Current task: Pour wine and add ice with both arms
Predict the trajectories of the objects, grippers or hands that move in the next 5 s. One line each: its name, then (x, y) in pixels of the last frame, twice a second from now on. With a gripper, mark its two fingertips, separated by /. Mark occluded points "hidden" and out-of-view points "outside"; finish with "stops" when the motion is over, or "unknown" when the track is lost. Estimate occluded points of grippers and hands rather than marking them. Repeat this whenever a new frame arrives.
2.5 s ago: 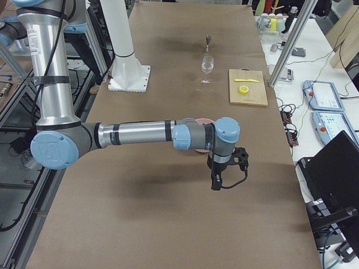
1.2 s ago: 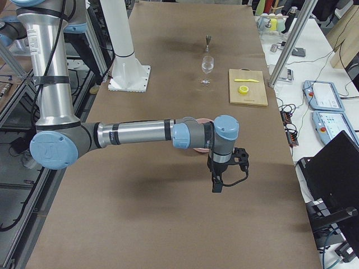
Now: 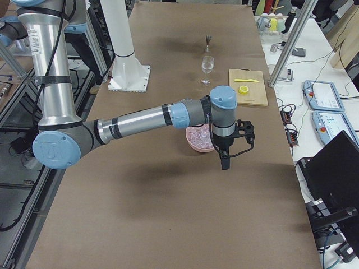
robot's left gripper: outside outside outside outside outside/(220, 2) (216, 10)/(217, 15) (211, 17)/(213, 23) (209, 23)/(212, 29) (209, 28)/(212, 33) (210, 31)/(213, 37) (208, 33)/(211, 39)

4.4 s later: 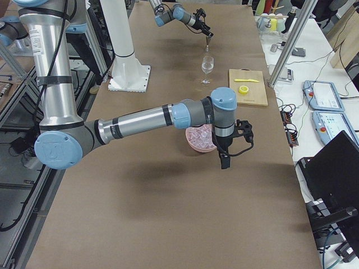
robot's left gripper: (210, 31)/(213, 37) (209, 33)/(211, 39) (208, 34)/(211, 40) (208, 36)/(211, 42) (208, 38)/(211, 44) (209, 40)/(211, 46) (209, 41)/(212, 47) (211, 43)/(212, 45) (211, 41)/(212, 43) (212, 39)/(212, 41) (212, 37)/(213, 39)

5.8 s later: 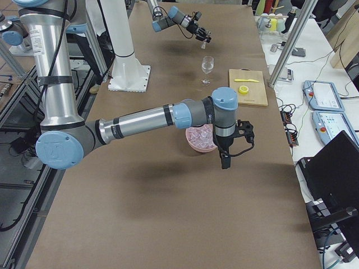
steel jigger: (206, 40) (201, 45) (199, 48) (199, 48) (199, 49) (199, 49) (199, 48) (200, 48) (201, 48) stops
robot's left gripper: (211, 41)/(209, 44) (206, 49)/(203, 51) (204, 52)/(201, 54) (204, 53)/(201, 55) stops

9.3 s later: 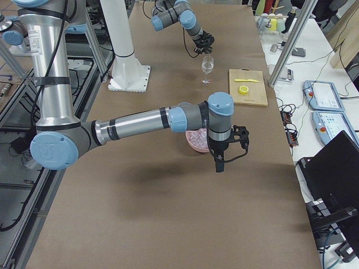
steel jigger: (206, 49) (206, 48) (207, 46) (209, 41) (212, 36) (215, 31) (215, 26) (216, 21) (215, 22) (214, 26) (213, 30)
robot's left gripper: (209, 50)/(206, 54) (209, 50)/(206, 54) (210, 48)/(206, 51) (213, 43)/(210, 46) (219, 36)/(216, 39) (219, 34)/(216, 37) (218, 30)/(216, 31) (221, 20)/(221, 21) (218, 22)/(218, 24) (216, 24)/(216, 27) (216, 29)/(217, 31)

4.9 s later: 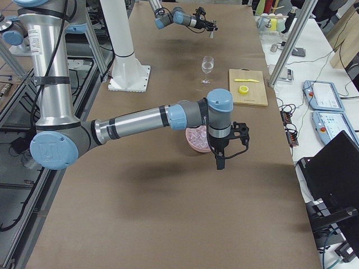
steel jigger: (213, 29) (212, 33) (211, 36) (210, 40) (209, 41) stops
robot's left gripper: (216, 28)/(217, 30) (215, 34)/(217, 36) (214, 37)/(215, 39) (213, 39)/(214, 41) (212, 40)/(213, 42) (211, 41)/(213, 43) (210, 40)/(213, 44) (209, 38)/(212, 44) (209, 35)/(211, 42) (208, 28)/(209, 35) (210, 25)/(209, 33)

